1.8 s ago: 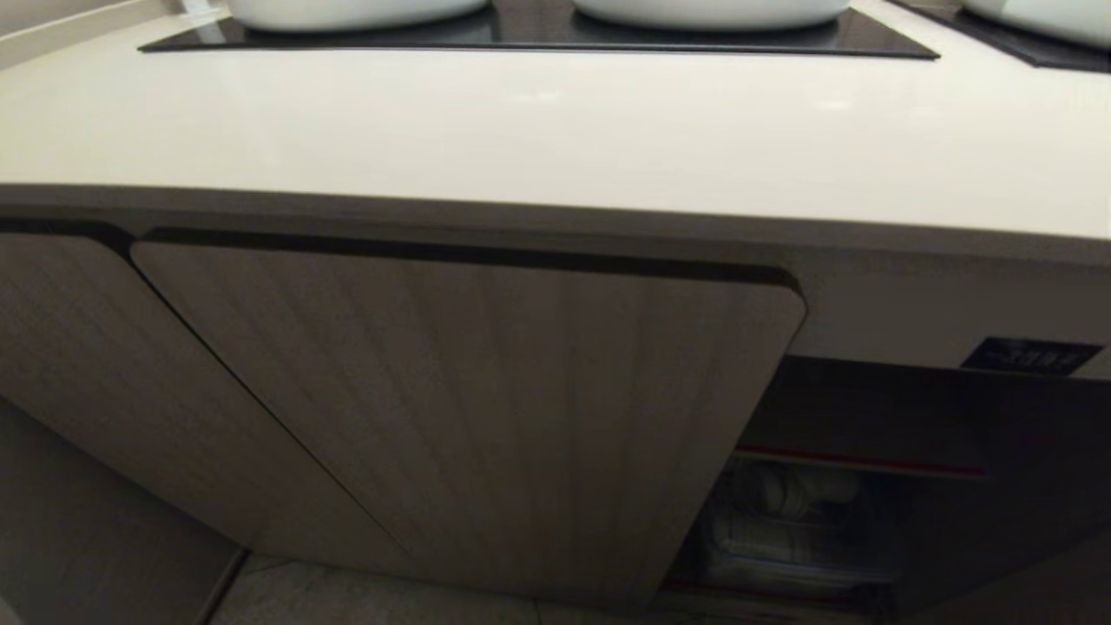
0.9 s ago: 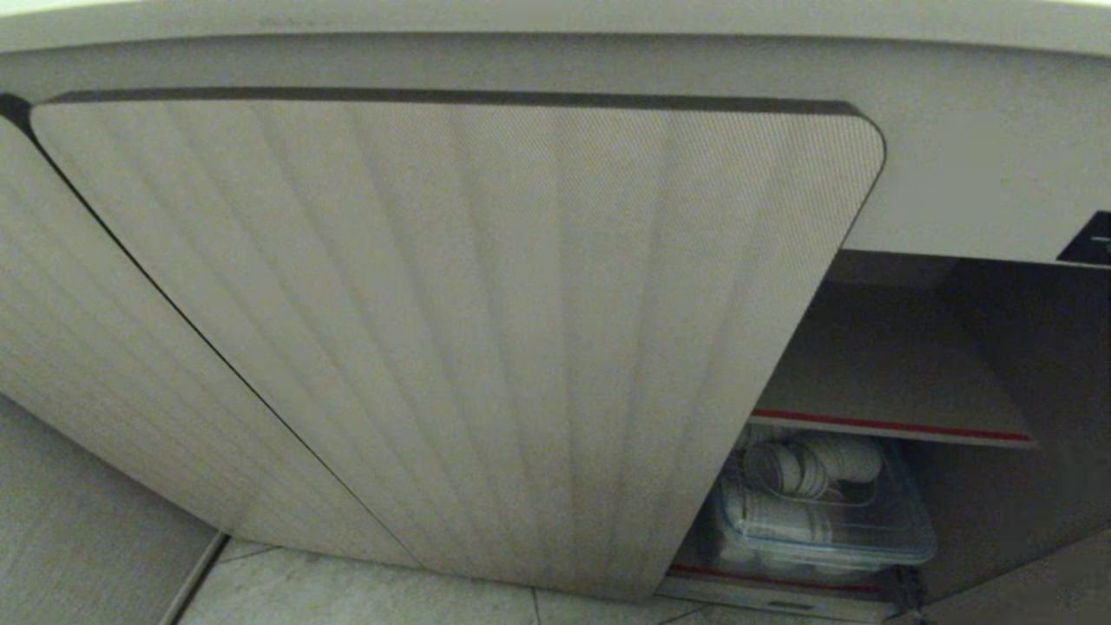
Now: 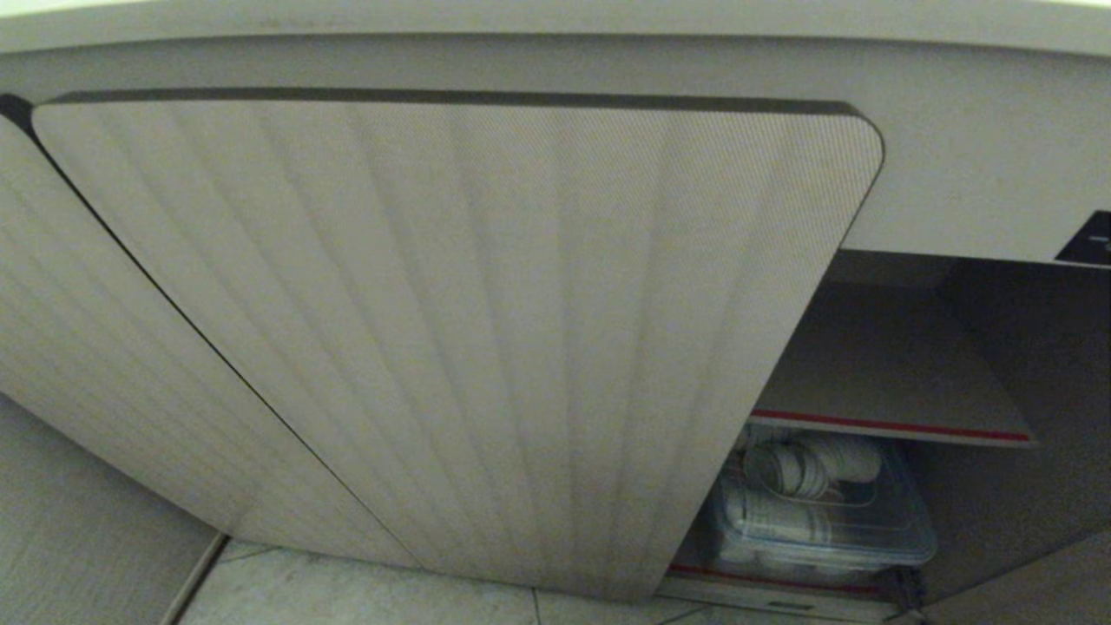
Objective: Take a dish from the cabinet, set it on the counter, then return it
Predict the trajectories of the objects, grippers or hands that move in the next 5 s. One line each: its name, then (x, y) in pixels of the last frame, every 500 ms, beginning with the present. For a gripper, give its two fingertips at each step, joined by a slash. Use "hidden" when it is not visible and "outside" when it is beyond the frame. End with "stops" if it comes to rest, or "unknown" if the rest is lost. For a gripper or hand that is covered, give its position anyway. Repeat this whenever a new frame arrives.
white bowl: hidden hidden hidden (964, 618) (944, 592) (907, 541) (892, 510) (878, 480) (873, 451) (872, 428) (867, 413)
robot's right gripper: outside outside outside outside (957, 595)/(967, 598) (909, 536)/(919, 541) (892, 509)/(901, 516) (882, 493)/(891, 499) (884, 461)/(892, 468) (885, 441)/(893, 448) (884, 432)/(892, 438)

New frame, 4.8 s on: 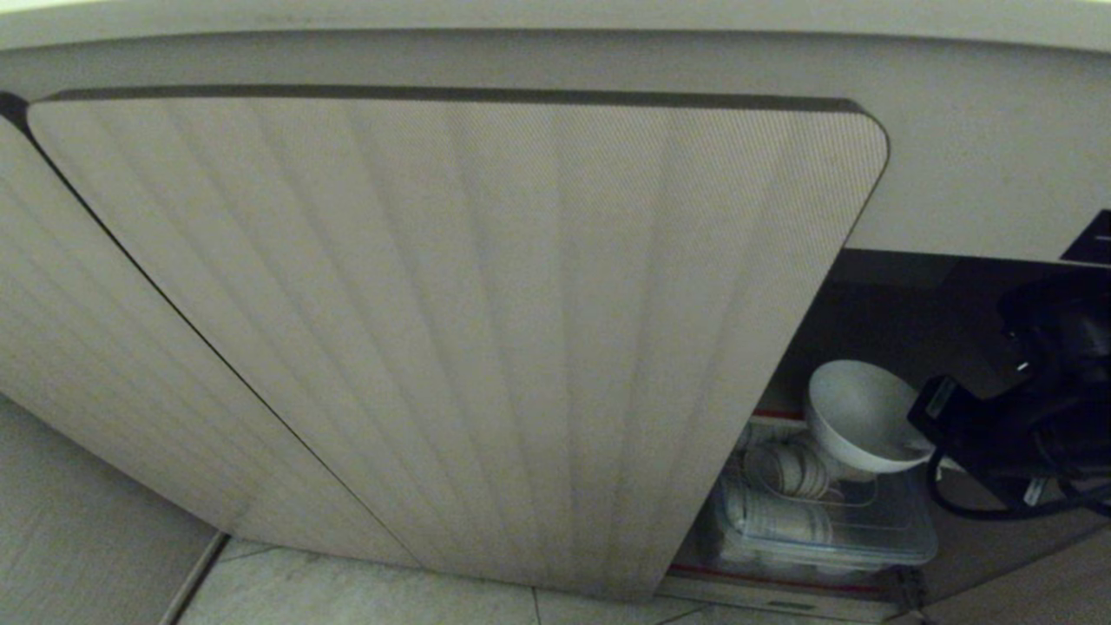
white bowl: (870, 417) (864, 407) (858, 398) (852, 387) (851, 381) (851, 374) stops
robot's right gripper: (882, 432)/(891, 439) (878, 418)/(886, 425) (871, 415)/(879, 421) (866, 405)/(873, 412) (865, 403)/(872, 410) (866, 397)/(873, 404) (863, 386)/(870, 393) (860, 376)/(867, 383) (861, 377)/(867, 384) (863, 392)/(870, 399) (863, 391)/(870, 398)

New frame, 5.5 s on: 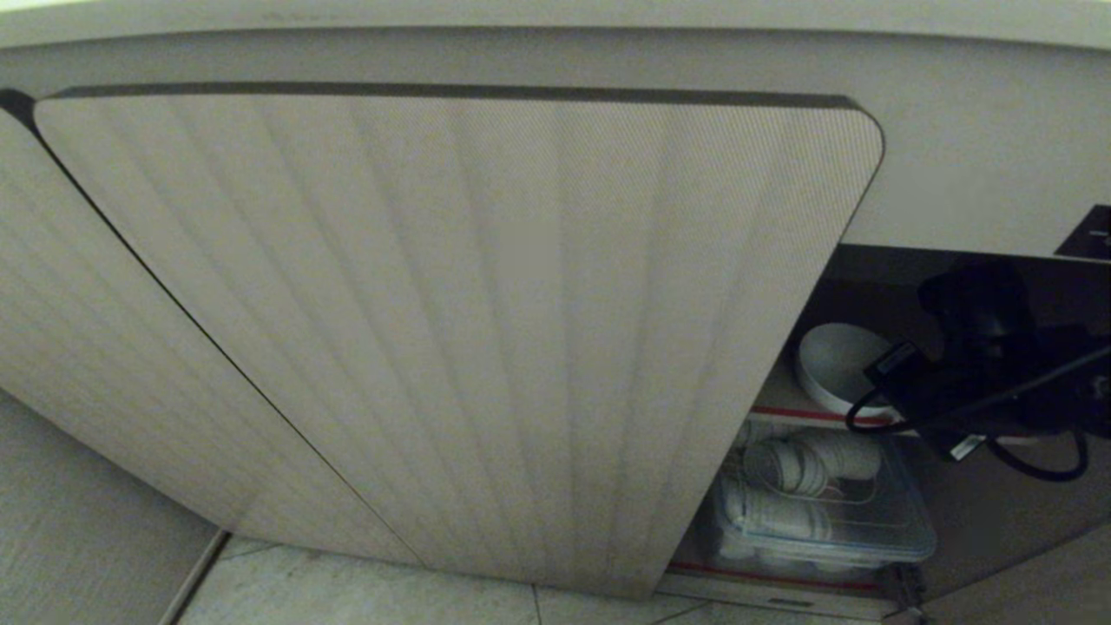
robot's right gripper: (863, 389)/(869, 396) (861, 385)/(867, 392) (864, 383)/(870, 390) (863, 378)/(869, 385) (862, 380)/(868, 386) (862, 382)/(868, 388) (854, 379)/(874, 400) (842, 367)/(886, 414) (847, 356)/(903, 412) (840, 330)/(906, 382) (837, 308)/(919, 337)

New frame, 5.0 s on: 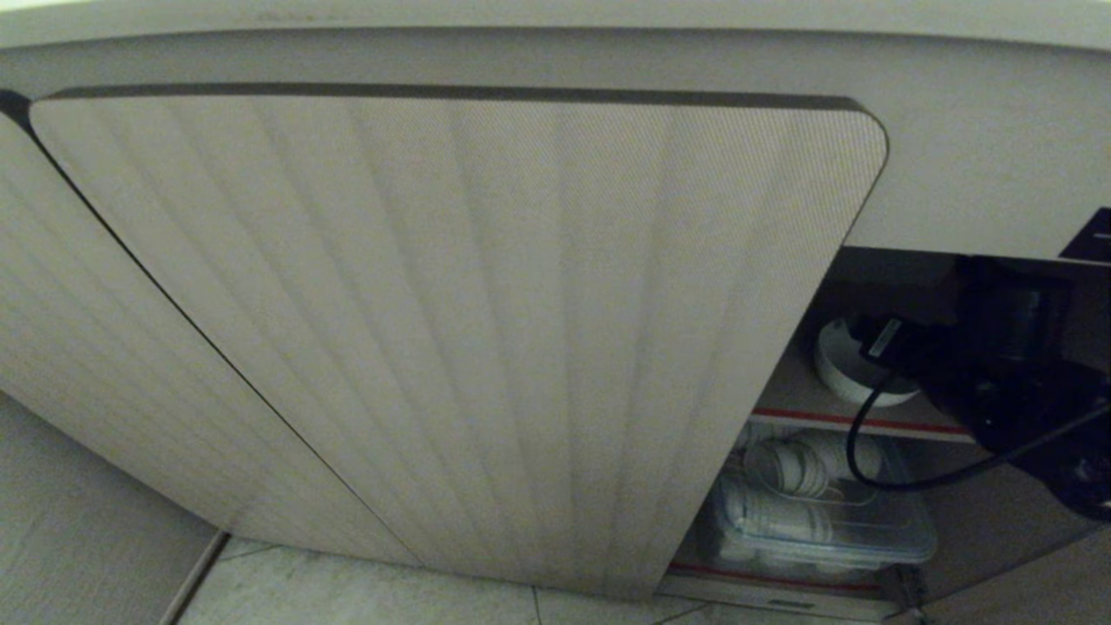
robot's right gripper: (837, 308)/(919, 337) (862, 291)/(967, 295) (871, 322)/(982, 320) (939, 333)/(991, 332) (993, 344)/(997, 344) (1015, 377)/(1019, 376) (1069, 519)/(1073, 518) outside outside outside outside

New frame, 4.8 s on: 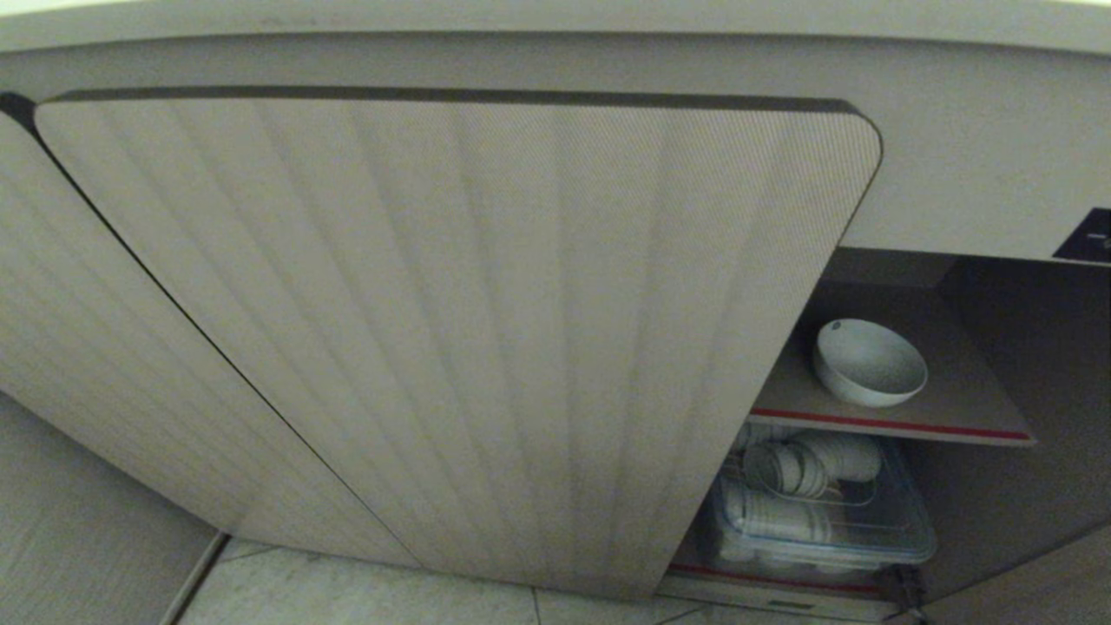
white bowl: (870, 363) (870, 363) (870, 363) (870, 363) (868, 361) (867, 358) (865, 355) (832, 307) (802, 264) (787, 244) (786, 243)

